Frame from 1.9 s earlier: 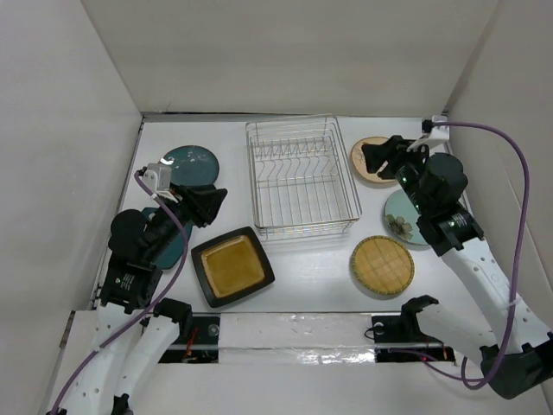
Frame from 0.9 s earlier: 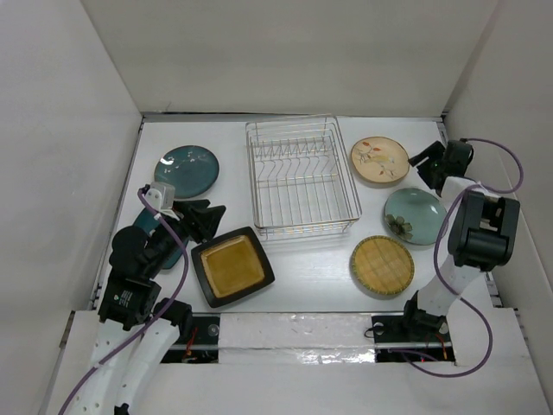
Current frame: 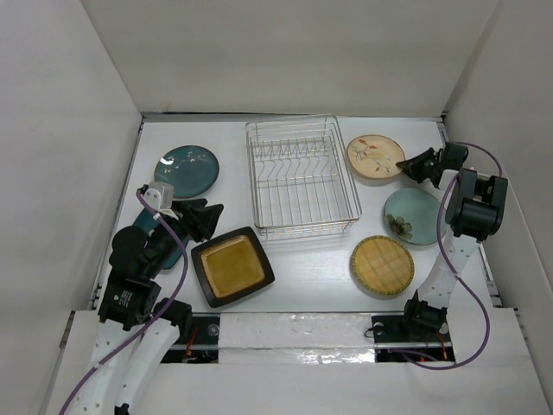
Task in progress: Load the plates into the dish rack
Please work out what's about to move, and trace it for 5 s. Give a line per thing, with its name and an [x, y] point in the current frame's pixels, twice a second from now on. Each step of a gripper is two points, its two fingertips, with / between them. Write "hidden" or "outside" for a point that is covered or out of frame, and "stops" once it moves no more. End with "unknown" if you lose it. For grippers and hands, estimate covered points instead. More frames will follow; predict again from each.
beige floral plate: [376, 156] [393, 141] [348, 79] [343, 119] [335, 131] [330, 144] stops
light green flower plate: [416, 216] [416, 216] [416, 216] [416, 216] [416, 216] [416, 216] [416, 216] [416, 216] [416, 216] [407, 202] [426, 171]
robot's right gripper: [398, 165]/[398, 165] [414, 150]/[414, 150] [378, 79]/[378, 79] [362, 111]/[362, 111] [352, 119]/[352, 119] [340, 134]/[340, 134] [340, 125]/[360, 125] [446, 209]/[454, 225] [424, 223]/[430, 244] [421, 223]/[421, 224] [433, 214]/[433, 214]

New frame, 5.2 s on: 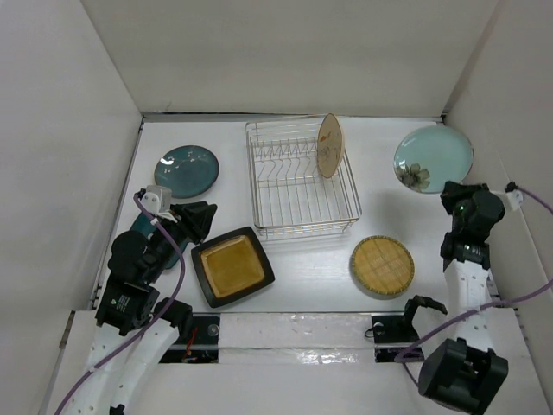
light green flower plate: [434, 159] [351, 98] [314, 109] [314, 128] [317, 142] [321, 146] stops
yellow woven round plate: [382, 265] [382, 265] [382, 265] [382, 265] [382, 265] [382, 265] [382, 265] [382, 264] [379, 233] [380, 223] [385, 219]
robot's right gripper: [447, 181]/[447, 181] [360, 97]/[360, 97] [333, 104]/[333, 104] [333, 115]/[333, 115] [324, 139]/[324, 139] [323, 136]/[348, 136] [402, 221]/[402, 221] [376, 244]/[376, 244] [384, 210]/[384, 210] [400, 174]/[410, 186] [403, 223]/[411, 236]

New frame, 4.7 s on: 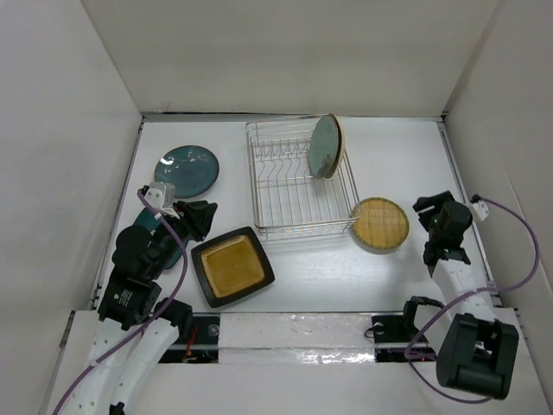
yellow woven round plate: [380, 223] [389, 216] [399, 199] [337, 143] [310, 134] [309, 144] [313, 146] stops
robot's right gripper: [418, 197]/[427, 211] [399, 227]/[401, 231] [426, 204]/[426, 204] [351, 106]/[351, 106] [324, 124]/[324, 124] [323, 130]/[323, 130] [326, 132]/[326, 132] [311, 140]/[334, 135] [298, 200]/[298, 200] [266, 276]/[281, 273] [256, 270]/[257, 270]

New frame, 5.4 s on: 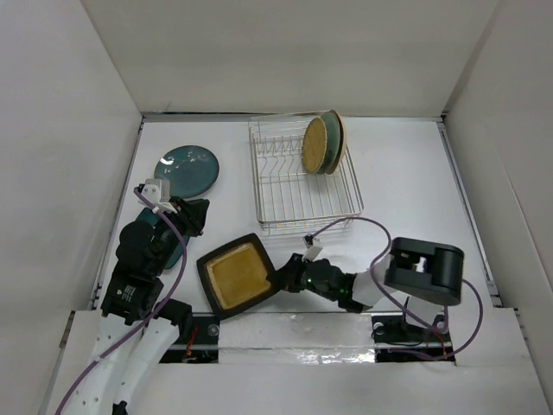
black and amber square plate: [239, 276] [270, 224] [304, 134] [297, 122] [299, 132] [302, 143] [307, 145] stops
robot's left gripper: [203, 199]/[207, 199] [195, 198]/[200, 199] [197, 199]/[202, 199] [200, 199]/[204, 200] [202, 199]/[207, 199] [202, 199]/[207, 199] [203, 197]/[210, 197] [196, 186]/[198, 186] [170, 187]/[172, 187] [172, 191]/[176, 190] [175, 192]/[179, 191]
robot's right gripper: [266, 276]/[267, 276] [289, 205]/[289, 205] [321, 109]/[321, 109] [312, 86]/[312, 86] [319, 98]/[319, 98] [305, 127]/[305, 127] [300, 140]/[320, 141] [270, 154]/[270, 154] [184, 224]/[187, 222] [183, 233]/[201, 226] [177, 228]/[191, 224]

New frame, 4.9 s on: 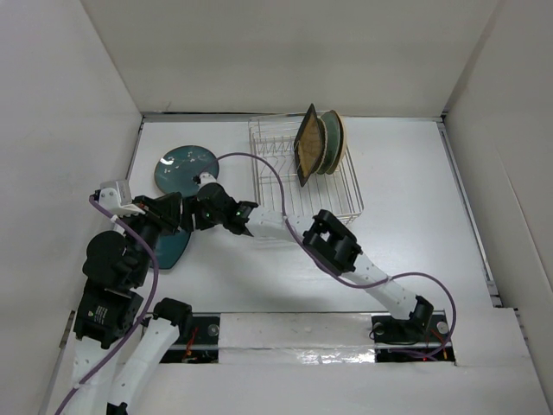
teal square plate: [159, 238] [155, 244] [158, 253] [171, 240] [208, 181] [279, 102] [298, 105] [297, 132] [296, 144] stops
robot's left gripper: [175, 192]/[179, 192] [174, 192]/[178, 191] [171, 192]/[176, 192] [175, 193]/[179, 193] [175, 191]/[182, 191] [194, 196]/[201, 197] [200, 197]/[207, 199] [204, 196]/[211, 198] [210, 192]/[218, 192] [212, 184]/[219, 181] [197, 176]/[200, 173]
robot's right gripper: [180, 227]/[195, 223] [179, 233]/[183, 233] [186, 241]/[186, 241] [199, 233]/[199, 233] [229, 174]/[229, 174] [307, 102]/[307, 102] [315, 104]/[315, 104] [312, 124]/[312, 124] [304, 142]/[304, 142] [290, 145]/[313, 147] [302, 180]/[302, 180]

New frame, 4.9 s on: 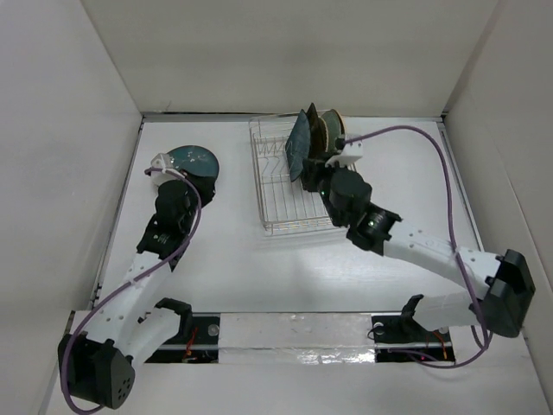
dark teal round plate: [187, 171] [187, 171] [189, 171] [191, 169] [187, 169] [202, 165] [220, 162] [233, 162] [268, 137] [291, 117] [285, 135]
robot's left gripper: [209, 177]/[211, 176] [166, 201]/[172, 186] [179, 197]/[182, 185] [184, 191]/[184, 189] [174, 191]/[174, 189] [183, 188]/[184, 187] [198, 183]/[198, 182] [192, 184]/[201, 178] [185, 178]/[210, 175] [190, 186]/[219, 187] [190, 187]/[219, 188]
robot's right gripper: [304, 158]/[304, 158] [296, 202]/[309, 199] [294, 207]/[306, 203] [301, 202]/[313, 199] [276, 190]/[297, 180] [243, 163]/[265, 154] [244, 162]/[260, 156] [247, 168]/[248, 168] [291, 131]/[293, 131] [302, 117]/[304, 117] [297, 133]/[299, 133]

